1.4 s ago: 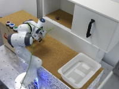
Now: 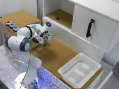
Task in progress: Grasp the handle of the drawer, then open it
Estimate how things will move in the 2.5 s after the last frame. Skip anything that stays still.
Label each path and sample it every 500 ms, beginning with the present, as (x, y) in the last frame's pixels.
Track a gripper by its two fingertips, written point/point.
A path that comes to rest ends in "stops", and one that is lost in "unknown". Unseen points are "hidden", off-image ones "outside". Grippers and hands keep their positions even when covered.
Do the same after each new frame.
wooden drawer with black handle: (32, 38) (34, 39) stops
robot gripper: (36, 41)/(37, 42) (38, 42)/(39, 43) (39, 42)/(40, 44) (38, 41)/(42, 45) (40, 40)/(44, 45) (40, 40)/(45, 45)

